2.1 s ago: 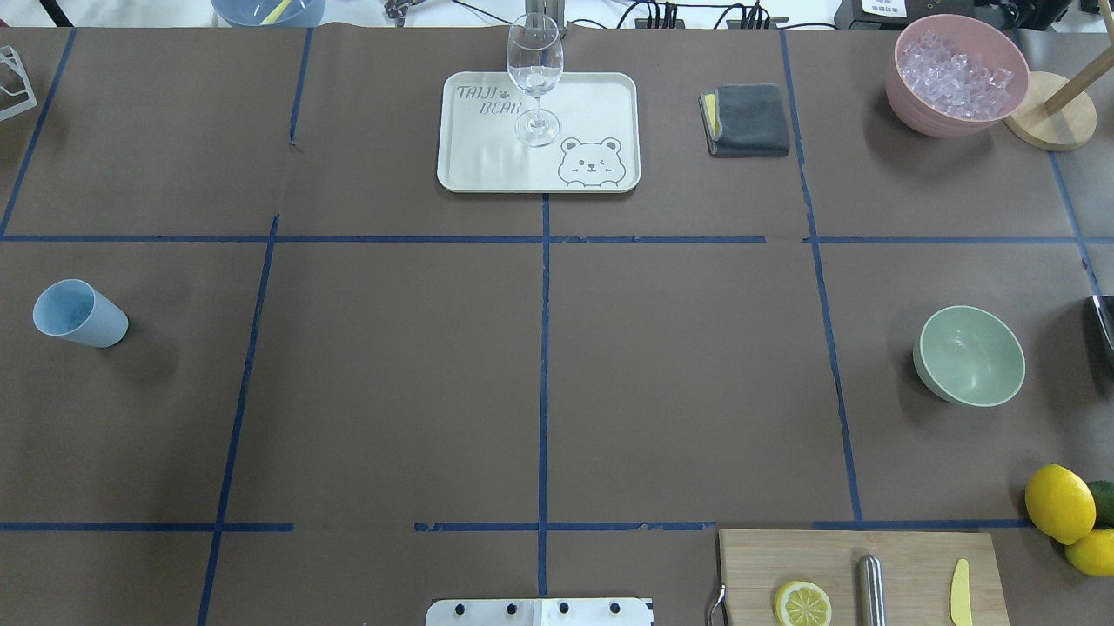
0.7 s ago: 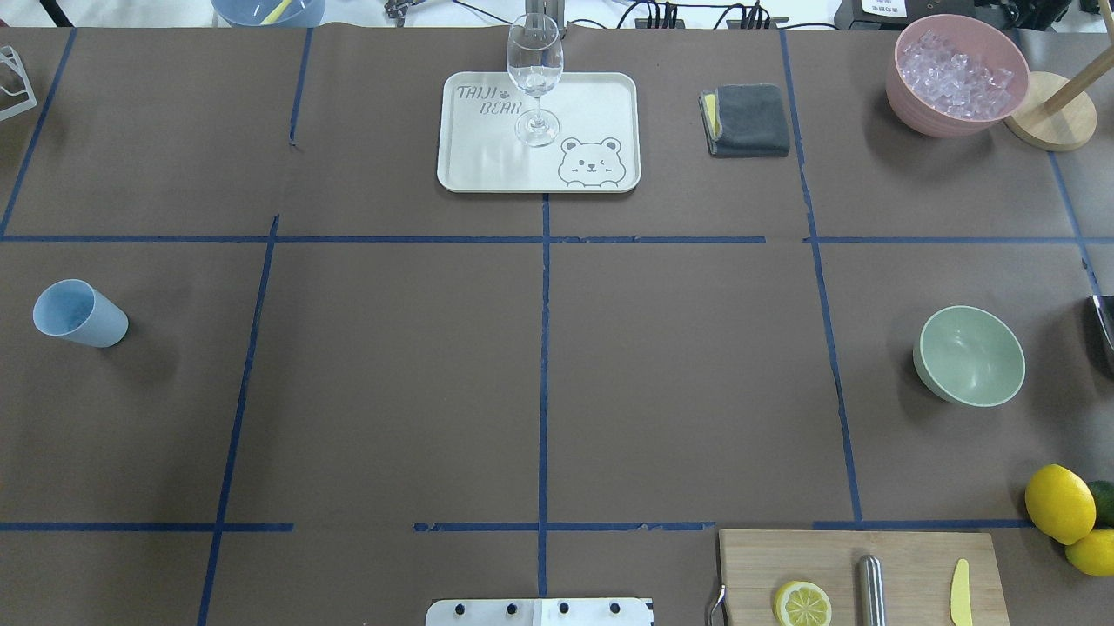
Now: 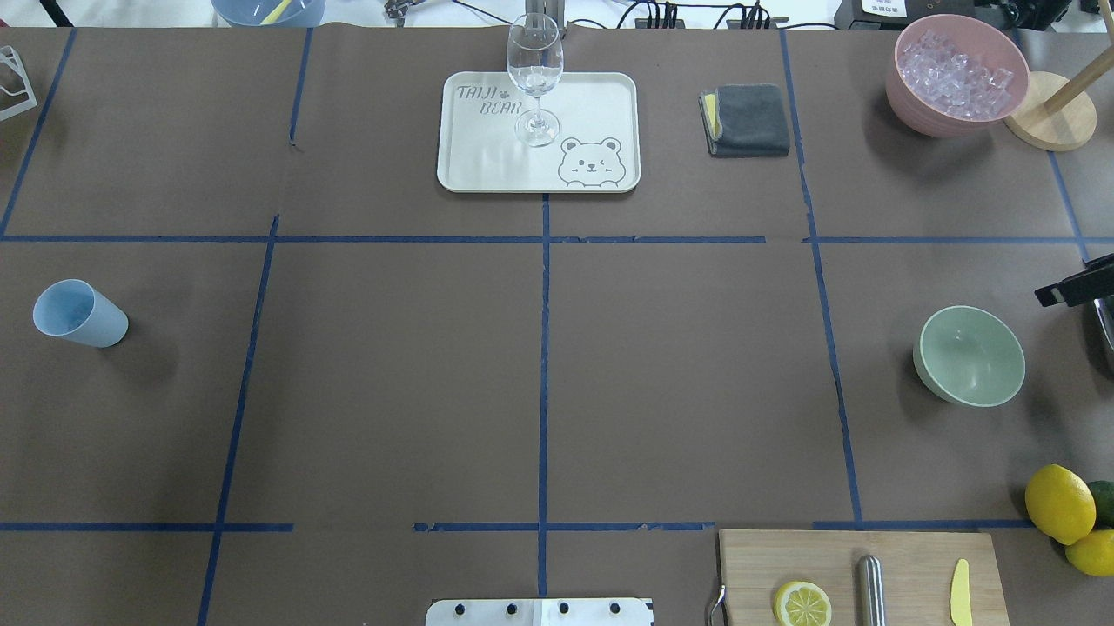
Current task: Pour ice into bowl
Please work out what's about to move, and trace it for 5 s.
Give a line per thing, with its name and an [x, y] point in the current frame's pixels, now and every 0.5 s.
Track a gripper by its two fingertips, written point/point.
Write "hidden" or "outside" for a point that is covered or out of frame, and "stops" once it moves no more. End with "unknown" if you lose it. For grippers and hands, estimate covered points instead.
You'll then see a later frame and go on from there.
green bowl: [970, 356] [970, 356] [966, 358] [894, 347] [768, 322] [573, 322] [449, 324] [400, 334] stops
robot's right gripper: [1036, 299]/[1082, 273] [984, 345]/[1027, 323] [970, 351]/[997, 338] [958, 337]/[960, 336] [801, 315]/[803, 314] [602, 327]/[605, 327] [481, 323]/[484, 322] [438, 333]/[443, 333] [412, 314]/[461, 314] [519, 251]/[585, 246] [781, 200]/[843, 178]

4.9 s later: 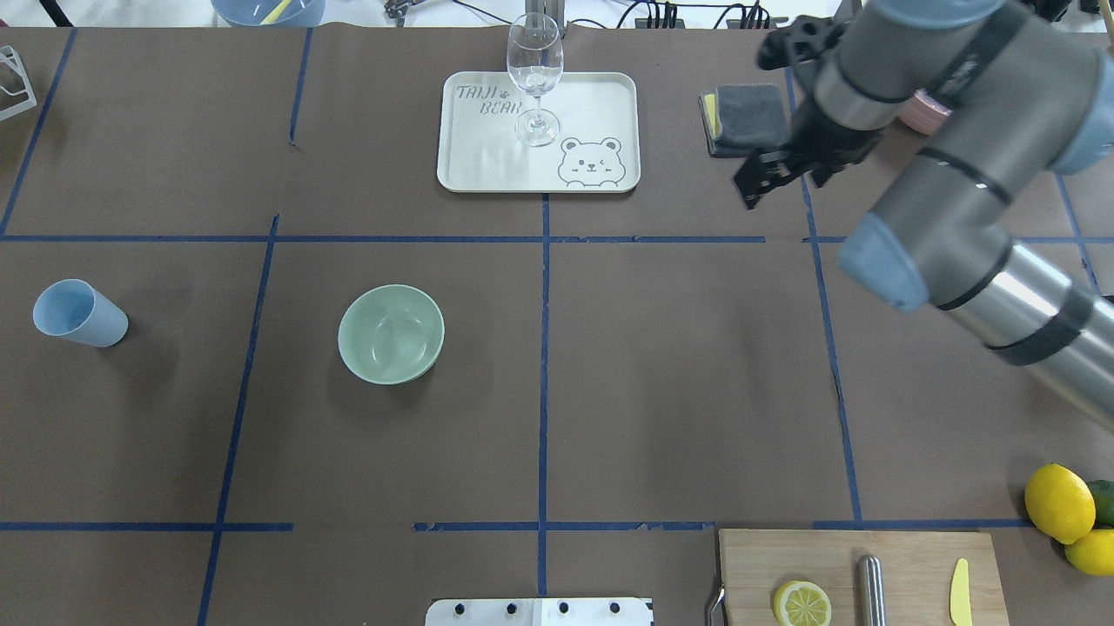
light blue cup: [80, 313] [80, 313] [80, 313] [80, 313] [80, 313] [80, 313] [80, 310] [85, 306] [90, 297] [95, 289] [97, 289]
robot's left gripper: outside outside outside outside outside/[50, 354] [9, 335]/[71, 343] [35, 317]/[96, 324] [59, 307]/[117, 313] [79, 300]/[134, 307] [85, 298]/[137, 306] [88, 297]/[137, 304]
robot's right gripper: [737, 208]/[800, 188] [976, 197]/[1031, 165] [1078, 215]/outside [1093, 227]/outside [1103, 238]/outside outside outside outside outside stops

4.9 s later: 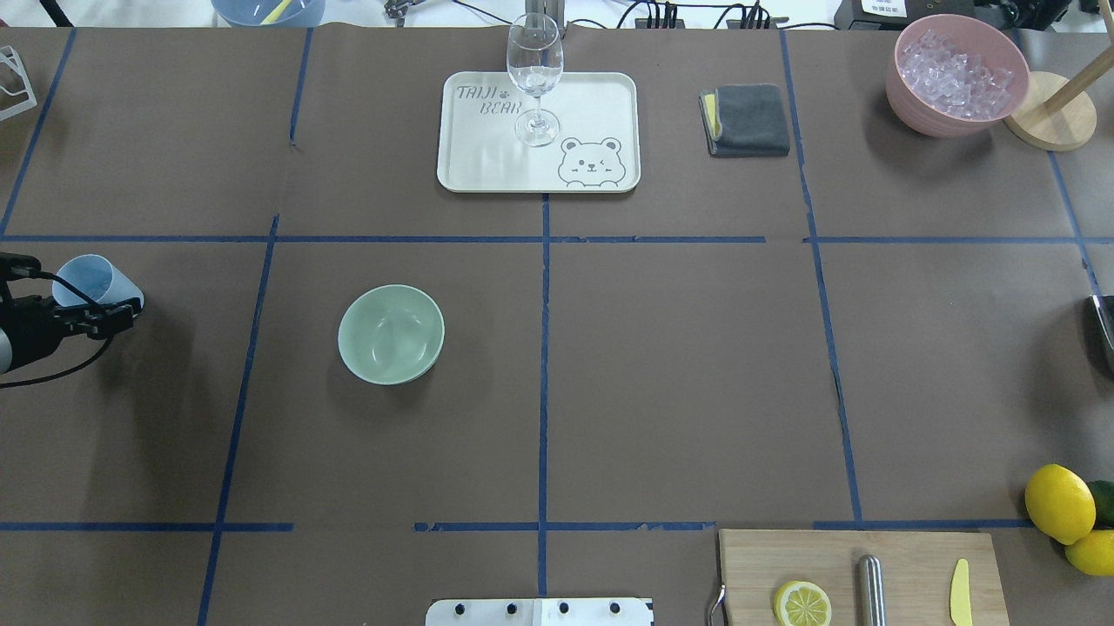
light blue cup: [97, 289] [99, 288] [104, 283] [104, 261] [136, 216] [217, 169] [261, 168] [310, 228] [330, 249] [343, 260] [345, 257]
clear ice cubes: hidden hidden hidden hidden [150, 223] [226, 176] [264, 170] [308, 230] hidden hidden hidden
robot's left gripper: [88, 297]/[137, 304] [87, 296]/[137, 303] [96, 292]/[141, 298] [98, 268]/[141, 276] [126, 211]/[169, 241] [213, 159]/[252, 196] [243, 152]/[284, 191] [286, 205]/[317, 244] [326, 235]/[340, 269] [333, 236]/[332, 268] [345, 236]/[329, 263]

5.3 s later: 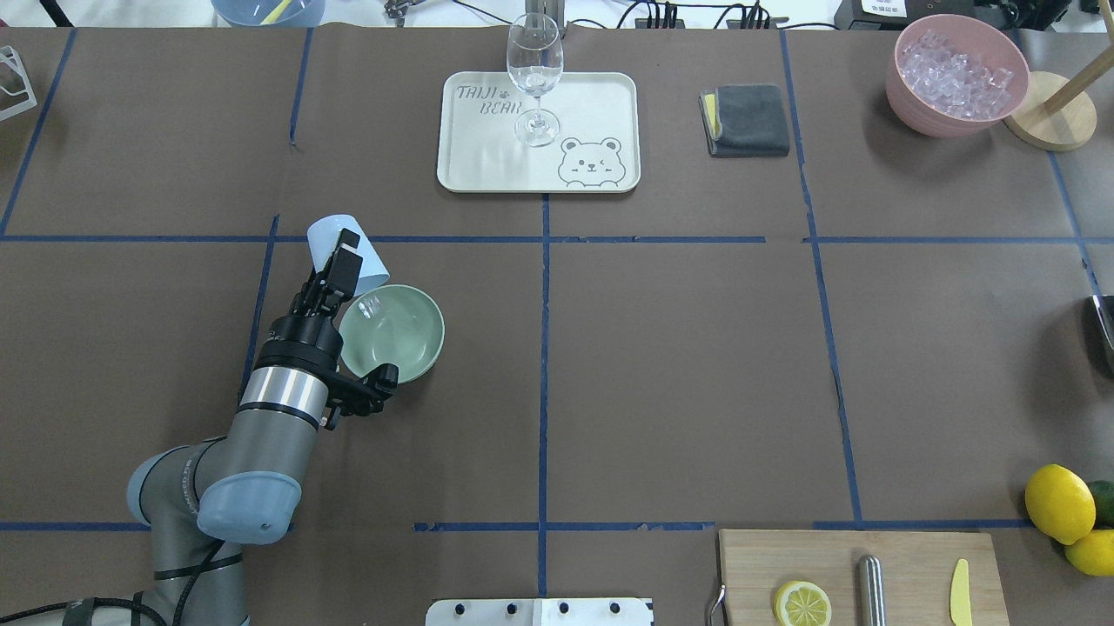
light blue cup: [346, 256] [342, 252] [337, 248] [331, 243] [327, 244] [333, 252] [348, 257] [277, 246] [163, 255] [82, 279] [64, 288]
clear ice cubes: [364, 296] [386, 324] [400, 343] stops
robot's left gripper: [349, 235]/[326, 259] [346, 233]/[320, 255] [344, 231]/[318, 253] [336, 223]/[318, 247] [306, 218]/[321, 250] [314, 227]/[362, 260] [335, 242]/[382, 269] [272, 241]/[316, 263] [145, 253]/[190, 265] [69, 290]/[113, 296] [55, 297]/[99, 302]

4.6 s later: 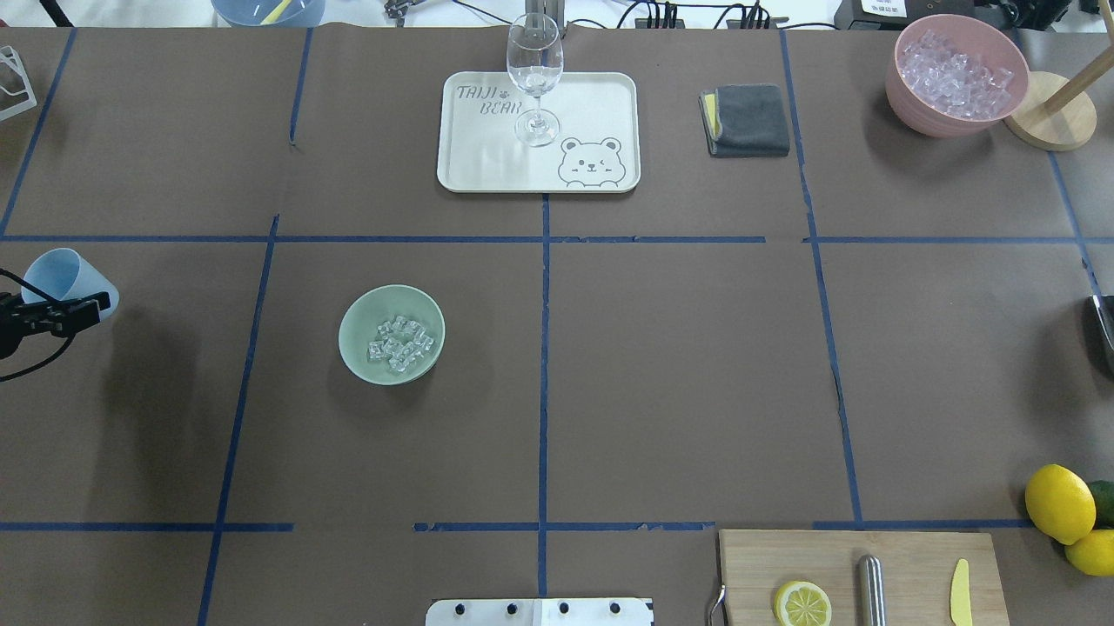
light blue cup: [70, 285] [63, 292] [67, 309] stops
robot's left gripper: [63, 293]/[106, 299] [54, 298]/[98, 303] [42, 298]/[102, 305] [15, 265]/[78, 280] outside outside outside outside outside outside outside
robot's right gripper: outside outside outside outside outside outside outside [1112, 227]/outside [865, 235]/[923, 212] [608, 273]/[681, 258] [438, 285]/[511, 279]

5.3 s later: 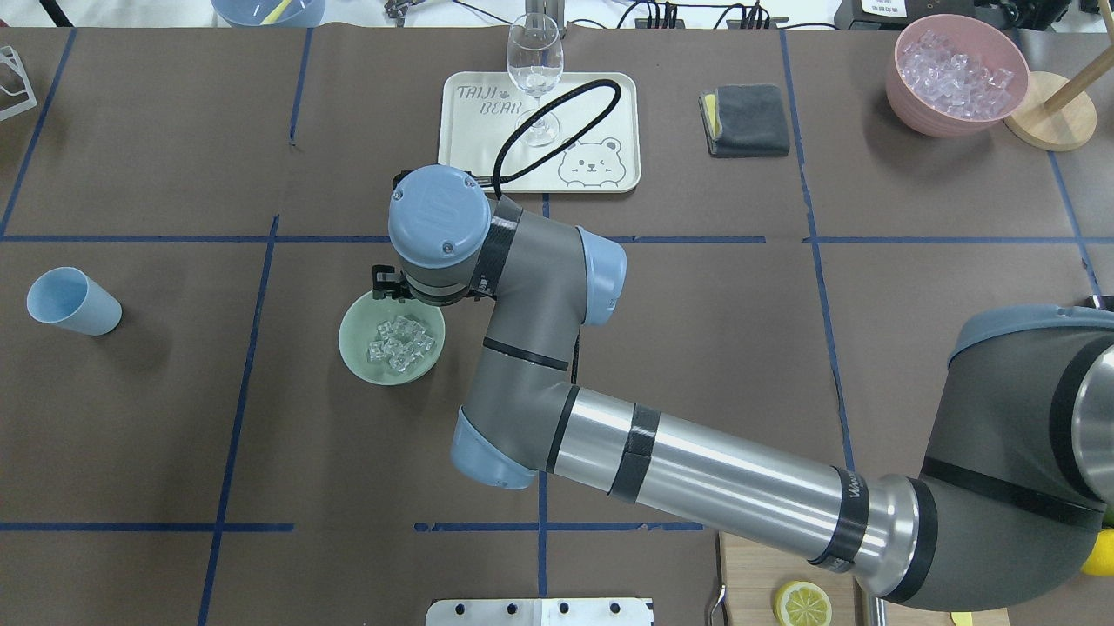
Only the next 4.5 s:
green bowl: [392, 334] [392, 334] [388, 334] [392, 304] [526, 290] [711, 285] [886, 293] [976, 321] [977, 327] [962, 328]
clear ice cubes: [400, 343] [400, 343] [396, 343] [399, 314] [526, 301] [702, 297] [869, 304] [956, 330] [959, 333] [944, 333]
robot's right gripper: [402, 298]/[471, 295] [407, 325]/[467, 322] [432, 331]/[440, 331] [434, 310]/[437, 310] [553, 253]/[556, 253] [736, 239]/[739, 238] [921, 278]/[923, 277] [1007, 312]/[1009, 312] [1001, 315]/[1003, 314] [975, 314]/[989, 309]

